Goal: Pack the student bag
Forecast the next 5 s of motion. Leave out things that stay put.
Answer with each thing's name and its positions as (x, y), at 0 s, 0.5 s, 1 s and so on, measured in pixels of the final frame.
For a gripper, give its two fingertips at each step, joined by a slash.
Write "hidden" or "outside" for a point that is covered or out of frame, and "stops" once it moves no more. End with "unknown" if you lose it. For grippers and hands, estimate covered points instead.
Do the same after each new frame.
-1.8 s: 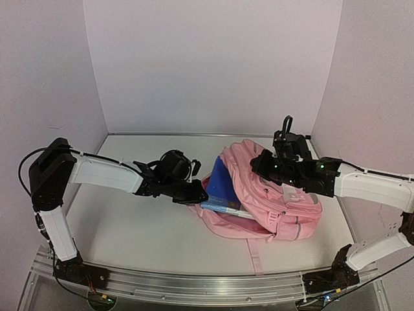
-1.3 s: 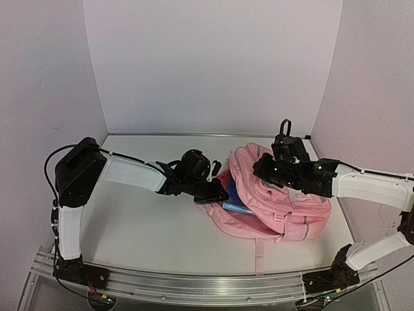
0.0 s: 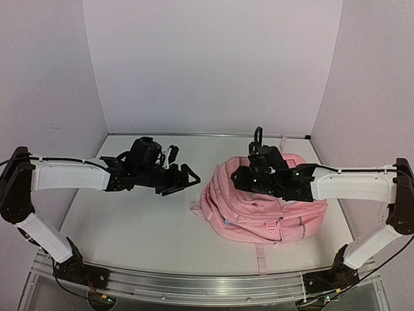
pink backpack: (263, 201) (256, 202) (249, 201) (240, 200) (238, 203) (238, 203) (240, 204) (244, 205) (239, 202) (234, 199) (228, 195)
blue book: (259, 202) (253, 203) (246, 201) (237, 198) (233, 200) hidden hidden hidden hidden hidden hidden
robot's left gripper: (184, 187)/(200, 181) (199, 195)/(214, 188) (209, 192)/(209, 192) (189, 168)/(189, 168) (171, 155)/(181, 150) (174, 214)/(188, 210) (180, 218)/(191, 213) (188, 205)/(193, 202) (185, 180)/(195, 178) (194, 216)/(204, 217) (201, 224)/(210, 226)
robot's right gripper: (232, 176)/(241, 178) (228, 165)/(250, 170) (243, 185)/(260, 187) (245, 197)/(264, 200) (244, 195)/(266, 199) (242, 200)/(264, 203) (238, 197)/(257, 202) (234, 195)/(252, 201) (235, 196)/(254, 202) (231, 197)/(246, 198) (218, 186)/(219, 186)

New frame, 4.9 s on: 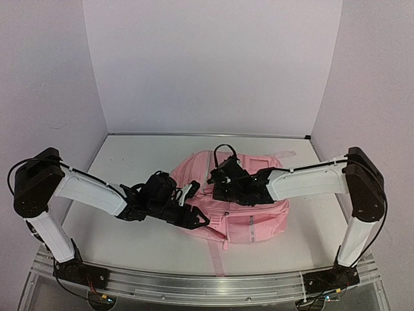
pink backpack: (230, 196) (224, 192) (223, 192) (223, 191) (222, 191) (222, 191) (222, 191) (222, 191) (221, 190) stops
robot's left gripper: (199, 221)/(209, 222) (209, 230)/(220, 233) (212, 231)/(222, 234) (214, 230)/(225, 233) (214, 236)/(222, 237) (214, 236)/(221, 236) (215, 233)/(217, 233) (218, 231)/(218, 231) (211, 229)/(212, 229) (184, 219)/(185, 219) (161, 199)/(162, 199)
robot's right gripper: (222, 189)/(223, 189) (215, 180)/(216, 180) (215, 179)/(216, 179) (214, 178)/(216, 179) (214, 178)/(215, 178) (214, 178)/(215, 178) (214, 178)/(215, 178) (214, 177)/(215, 178) (214, 177)/(215, 178) (217, 173)/(218, 174) (218, 176)/(219, 176)

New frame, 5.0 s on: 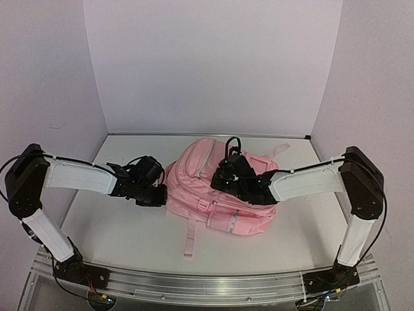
robot's left gripper: (162, 200)/(163, 200) (163, 198)/(164, 198) (162, 197)/(162, 197) (161, 197)/(162, 197) (160, 196)/(161, 196) (152, 189)/(152, 189) (155, 183)/(155, 183) (155, 186)/(156, 186) (154, 184)/(154, 184) (147, 181)/(147, 181) (166, 192)/(173, 192)
robot's right gripper: (218, 176)/(219, 176) (197, 176)/(216, 171) (176, 209)/(188, 201) (171, 217)/(178, 212) (179, 213)/(186, 209) (190, 216)/(191, 216) (186, 214)/(196, 207) (160, 201)/(174, 190) (171, 190)/(172, 189) (183, 196)/(184, 196) (196, 203)/(196, 203)

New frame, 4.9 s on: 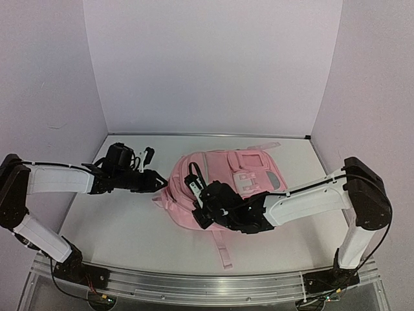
pink backpack: (226, 190) (226, 190) (226, 190) (227, 190) (228, 190) (228, 192) (228, 193) (230, 194) (232, 195) stops
robot's left gripper: (161, 184)/(167, 184) (166, 206)/(176, 207) (170, 206)/(177, 207) (177, 205)/(178, 205) (167, 199)/(169, 200) (165, 195)/(166, 195) (165, 198)/(166, 198) (163, 198)/(164, 198) (162, 193)/(165, 193) (176, 213)/(184, 218) (175, 212)/(182, 218)
robot's right gripper: (196, 203)/(196, 203) (196, 203)/(196, 203) (197, 204)/(197, 204) (197, 204)/(197, 203) (202, 205)/(202, 205) (204, 210)/(207, 208) (170, 203)/(184, 194) (182, 206)/(184, 204) (195, 209)/(196, 209) (204, 215)/(205, 215) (205, 216)/(205, 215)

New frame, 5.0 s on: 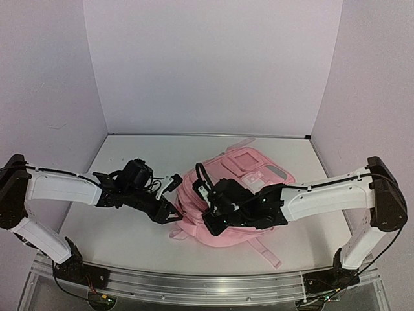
pink backpack: (234, 196) (234, 196) (235, 198) (236, 200) (239, 203) (241, 204) (241, 205) (241, 209) (244, 212) (246, 214) (246, 215)
robot's left gripper: (175, 212)/(182, 218) (180, 213)/(183, 216) (176, 210)/(176, 211) (176, 198)/(177, 198) (182, 206)/(182, 206) (182, 208)/(183, 208) (181, 206)/(182, 207) (187, 201)/(187, 202) (193, 199)/(194, 199) (173, 182)/(188, 185) (121, 166)/(140, 161)
robot's right gripper: (205, 216)/(205, 215) (205, 216)/(205, 215) (209, 219)/(210, 218) (221, 225)/(222, 225) (198, 213)/(213, 205) (183, 222)/(197, 213) (195, 213)/(196, 213) (203, 225)/(203, 225) (209, 231)/(209, 231) (189, 222)/(213, 209) (235, 159)/(259, 161)

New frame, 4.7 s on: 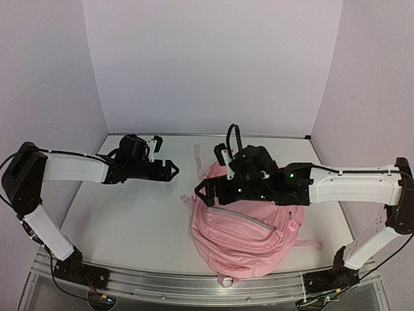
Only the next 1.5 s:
robot's left gripper: (159, 170)/(177, 171) (99, 163)/(117, 155) (72, 155)/(93, 146) (66, 171)/(87, 163)
robot's right gripper: (197, 191)/(223, 185) (271, 155)/(292, 162) (324, 138)/(345, 150) (329, 158)/(349, 169)

